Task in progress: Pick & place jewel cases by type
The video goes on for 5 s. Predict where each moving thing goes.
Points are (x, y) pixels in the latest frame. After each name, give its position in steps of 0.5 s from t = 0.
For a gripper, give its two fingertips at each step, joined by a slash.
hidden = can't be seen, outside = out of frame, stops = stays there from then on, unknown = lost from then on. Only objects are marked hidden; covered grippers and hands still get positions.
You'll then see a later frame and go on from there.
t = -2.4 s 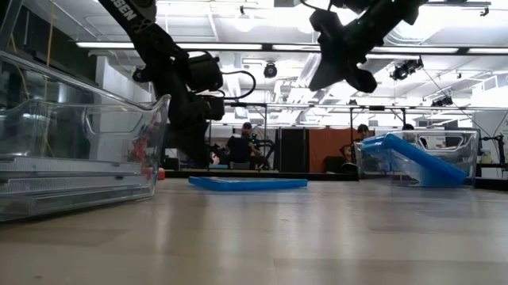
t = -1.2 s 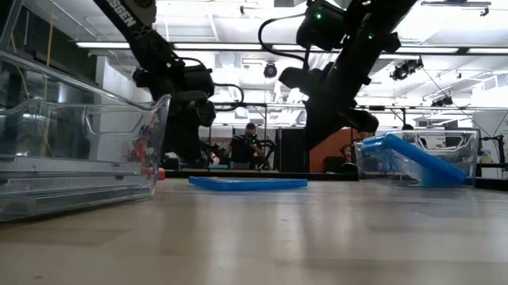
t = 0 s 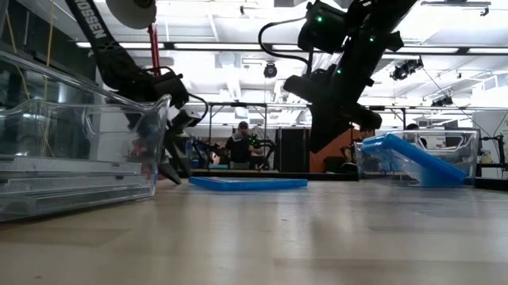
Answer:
blue translucent disc case: (248, 184) (248, 184) (248, 184) (248, 184) (248, 184) (249, 184) (241, 184) (222, 178) (209, 169) (202, 160) (199, 157)
robot's right gripper: (312, 150)/(312, 150) (305, 147)/(317, 151) (302, 153)/(318, 158) (300, 171)/(317, 176) (297, 170)/(315, 175) (293, 169)/(314, 176) (279, 185)/(301, 194) (250, 164)/(270, 180) (236, 146)/(254, 166) (230, 137)/(247, 158) (227, 131)/(242, 154)

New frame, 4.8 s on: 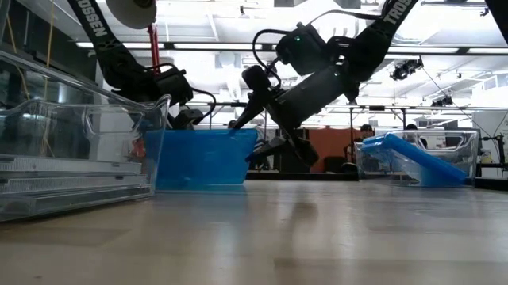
blue translucent disc case: (200, 157) (198, 157) (200, 162) (201, 162) (202, 163) (203, 164) (226, 136) (260, 82) (277, 41) (270, 0) hidden
robot's left gripper: (186, 186)/(195, 178) (188, 185)/(197, 177) (190, 184)/(198, 176) (205, 174)/(213, 167) (211, 168)/(219, 161) (213, 167)/(220, 160) (205, 172)/(213, 165) (201, 174)/(209, 167) (195, 179)/(202, 173) (195, 182)/(202, 177) (197, 183)/(204, 178)
robot's right gripper: (227, 132)/(243, 155) (228, 133)/(241, 152) (236, 144)/(244, 155) (246, 158)/(249, 161) (247, 160)/(249, 162) (253, 167)/(255, 169) (265, 128)/(266, 129) (293, 66)/(294, 67) (310, 30)/(311, 31) outside outside

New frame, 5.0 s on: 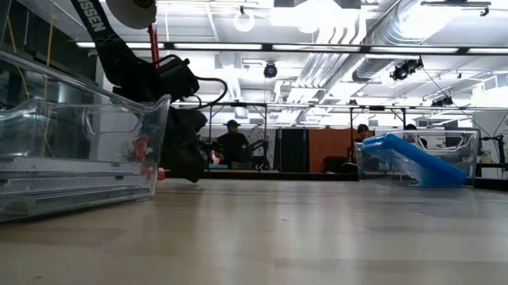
robot's left gripper: (197, 183)/(204, 178) (197, 183)/(204, 178) (197, 183)/(204, 178) (197, 183)/(204, 178) (197, 183)/(203, 178) (194, 185)/(200, 181) (193, 185)/(200, 181) (193, 185)/(200, 181) (193, 185)/(199, 181) (196, 184)/(202, 179) (258, 79)/(257, 66)
robot's right gripper: outside outside outside outside outside outside outside outside outside/(336, 1) outside (352, 2)/(353, 4)

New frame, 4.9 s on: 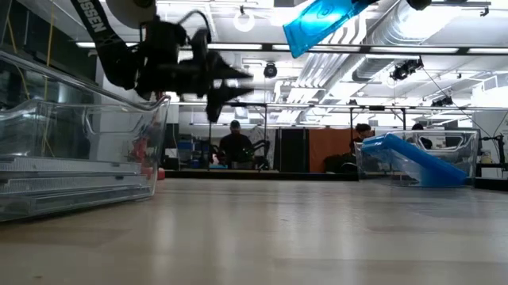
blue translucent disc case: (325, 17) (315, 14) (307, 7) (308, 6) (311, 7) (316, 9) (321, 11) (320, 10) (308, 15) (286, 5) (275, 0)
robot's left gripper: (254, 95)/(254, 83) (273, 22)/(268, 8) (278, 40)/(275, 27) (278, 44)/(275, 33) (278, 46)/(276, 35) (278, 42)/(276, 31) (278, 42)/(276, 30) (272, 54)/(272, 42) (253, 41)/(249, 28) (253, 19)/(248, 6) (259, 19)/(254, 6)
robot's right gripper: (353, 3)/(354, 5) outside outside outside outside outside outside outside outside outside outside

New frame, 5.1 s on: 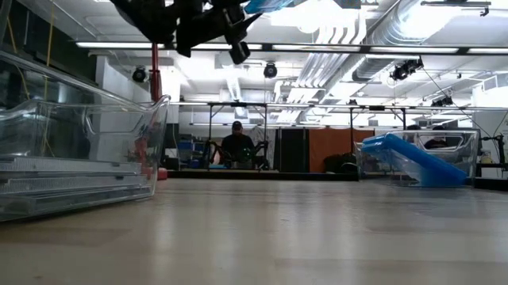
blue translucent disc case: (274, 0) (268, 0) (272, 0) (275, 0) (283, 0) (329, 18) (375, 36) (396, 54) (381, 71) (371, 89) (384, 107)
robot's left gripper: (262, 15)/(256, 1) (268, 10)/outside (274, 0)/outside outside outside outside (337, 19)/(337, 14) (363, 53)/(365, 49) (343, 81)/(345, 78) (346, 84)/(348, 81) (359, 97)/(361, 94)

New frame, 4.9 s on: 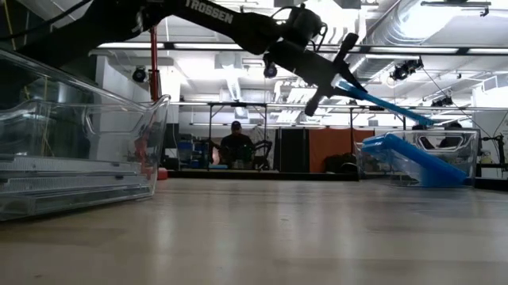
blue translucent disc case: (384, 103) (381, 122) (386, 121) (390, 120) (388, 118) (391, 123) (406, 138) (418, 151) stops
robot's left gripper: (363, 94)/(364, 91) (359, 110)/(361, 108) (357, 108)/(359, 105) (362, 103)/(365, 97) (360, 99)/(363, 93) (361, 98)/(365, 92) (366, 94)/(370, 87) (367, 93)/(376, 78) (363, 95)/(372, 80) (373, 60)/(378, 43) outside

